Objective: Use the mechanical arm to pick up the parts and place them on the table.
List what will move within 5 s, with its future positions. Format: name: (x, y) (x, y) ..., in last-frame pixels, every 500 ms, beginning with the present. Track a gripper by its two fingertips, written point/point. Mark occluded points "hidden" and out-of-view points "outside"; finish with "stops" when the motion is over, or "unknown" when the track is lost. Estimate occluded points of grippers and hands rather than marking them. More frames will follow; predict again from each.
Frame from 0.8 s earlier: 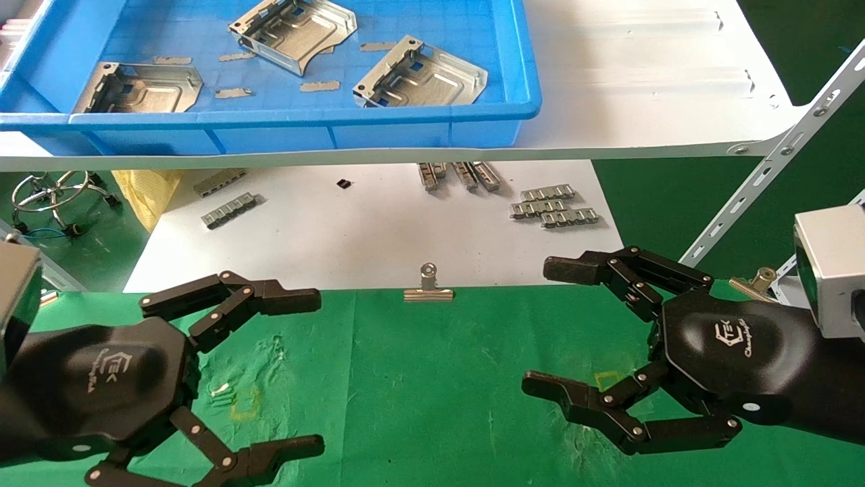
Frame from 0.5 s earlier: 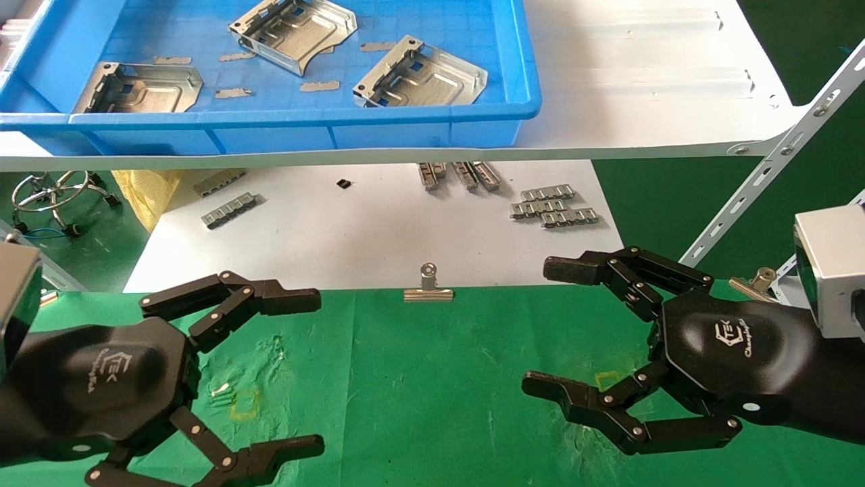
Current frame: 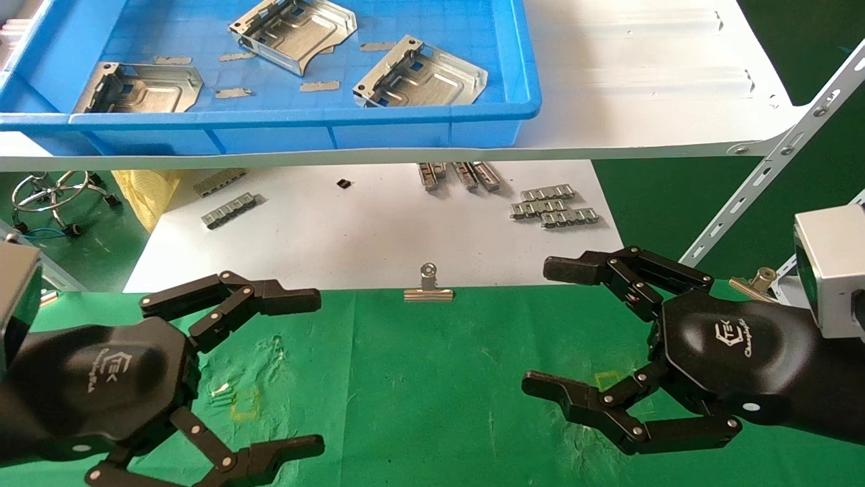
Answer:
stamped silver metal bracket: (295, 32) (295, 32) (295, 32) (295, 32) (295, 32) (295, 32) (295, 32) (295, 32) (303, 22) (331, 55) (370, 122)
robot's left gripper: (319, 427)/(316, 307) (319, 427)/(316, 307) (319, 427)/(316, 307) (321, 400)/(315, 283) (334, 151)/(302, 69) (363, 15)/outside (326, 7)/outside (296, 17)/outside (285, 4)/outside outside (334, 55)/(330, 42)
robot's right gripper: (532, 376)/(544, 261) (528, 369)/(539, 265) (518, 346)/(526, 279) (513, 320)/(516, 299) (514, 312)/(514, 306) (514, 312)/(514, 306) (513, 317)/(515, 301) (516, 339)/(523, 283) (526, 365)/(537, 267) (532, 376)/(544, 261) (532, 376)/(544, 261)

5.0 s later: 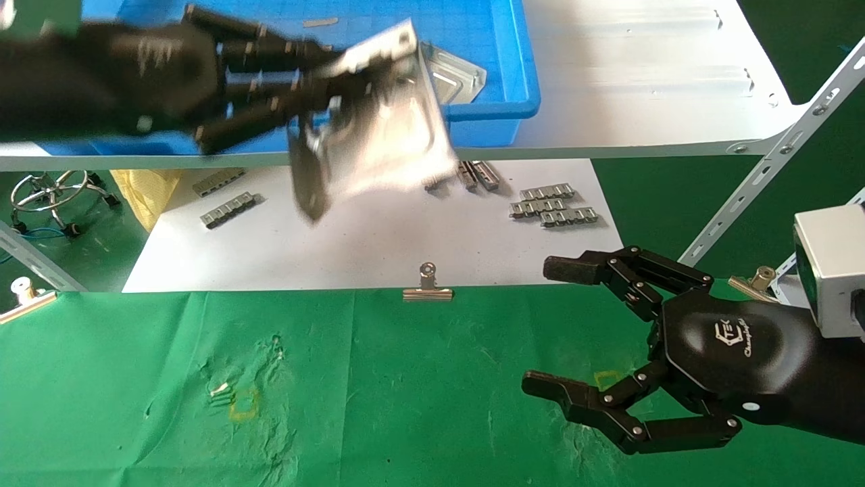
stamped silver metal bracket: (370, 122) (279, 320) (253, 383) (241, 393) stops
robot's left gripper: (334, 55)/(330, 42) (276, 274)/(275, 262) (255, 341)/(255, 331) (246, 358)/(246, 349) (253, 343)/(252, 324) (257, 296)/(242, 259) (260, 304)/(239, 250) (276, 303)/(254, 241) (291, 313)/(272, 242) (306, 354)/(294, 263) (320, 433)/(317, 311)

